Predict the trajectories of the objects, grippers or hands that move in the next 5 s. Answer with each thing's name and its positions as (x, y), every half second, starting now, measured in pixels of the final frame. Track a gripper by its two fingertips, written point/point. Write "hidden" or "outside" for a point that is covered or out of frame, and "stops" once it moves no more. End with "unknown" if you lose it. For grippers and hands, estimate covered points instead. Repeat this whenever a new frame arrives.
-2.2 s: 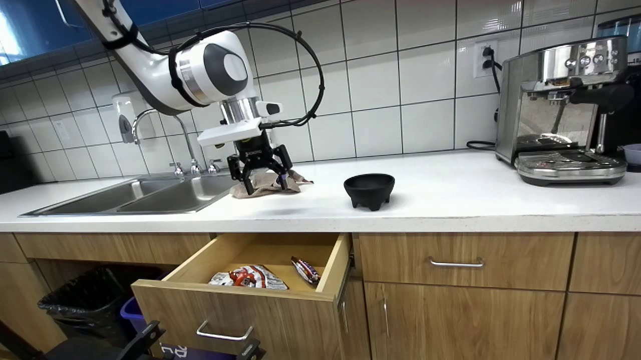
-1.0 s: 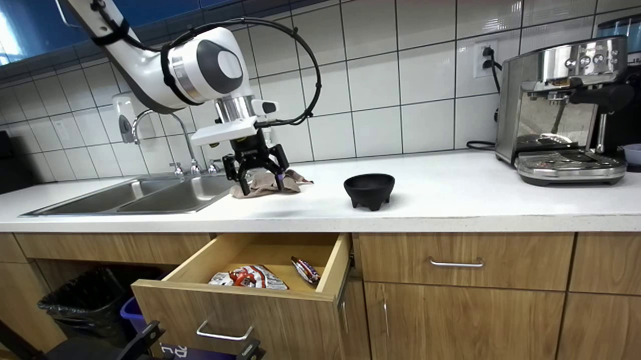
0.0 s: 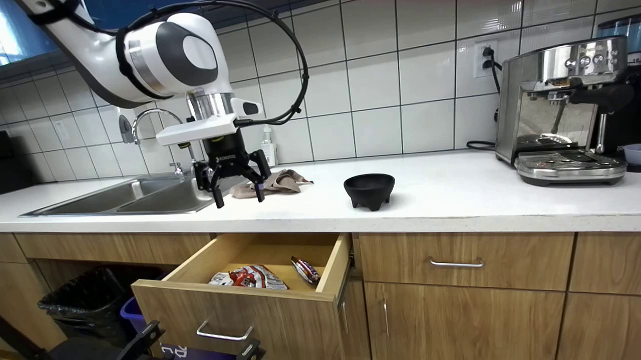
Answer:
gripper: (261, 200)/(223, 207) (249, 218)/(206, 222) (238, 233)/(190, 235) (232, 240)/(181, 240) (232, 241)/(181, 241) (227, 253)/(173, 254) (211, 276)/(150, 277) (208, 281)/(146, 282) (218, 279)/(159, 281) (218, 280)/(160, 282) (226, 283)/(170, 286)

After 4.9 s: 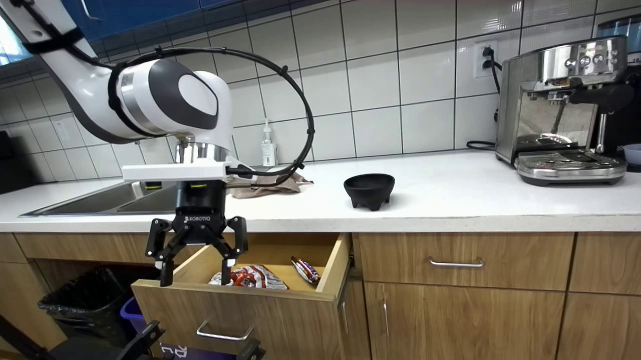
wooden drawer with metal handle: (252, 298) (252, 298) (252, 298) (252, 298) (252, 298) (253, 297) (254, 295) (256, 293) (259, 288) (264, 280) (268, 275)
red and white snack bag: (249, 279) (249, 279) (249, 279) (249, 279) (250, 279) (251, 277) (253, 275) (255, 273) (258, 269) (263, 262) (267, 257)
wrapped candy bar: (306, 271) (306, 271) (306, 271) (306, 271) (306, 271) (307, 269) (308, 267) (309, 265) (312, 260) (315, 253) (318, 248)
gripper: (224, 283)/(167, 285) (233, 286)/(181, 289) (232, 299)/(182, 300) (237, 306)/(190, 306) (242, 311)/(198, 311) (244, 309)/(201, 308) (247, 305)/(205, 305) (251, 301)/(209, 301) (259, 292)/(219, 293) (270, 281)/(231, 282) (275, 273)/(238, 275)

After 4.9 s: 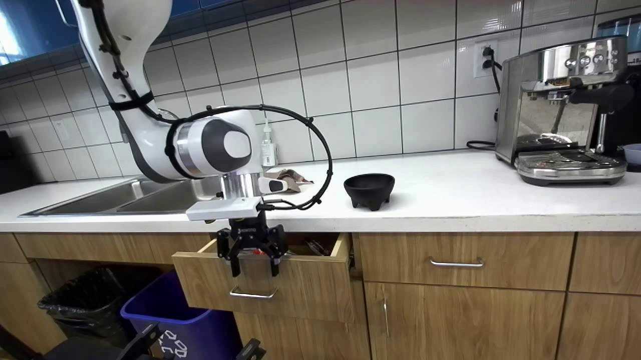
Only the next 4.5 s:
wooden drawer with metal handle: (267, 276) (272, 272) (275, 268) (279, 264) stops
gripper: (274, 275)/(237, 276) (280, 266)/(245, 268) (286, 259)/(251, 261) (291, 253)/(258, 255) (294, 251)/(261, 253) (289, 259)/(255, 260) (275, 268)/(239, 268) (267, 253)/(229, 253) (261, 224)/(223, 225) (262, 193)/(224, 196)

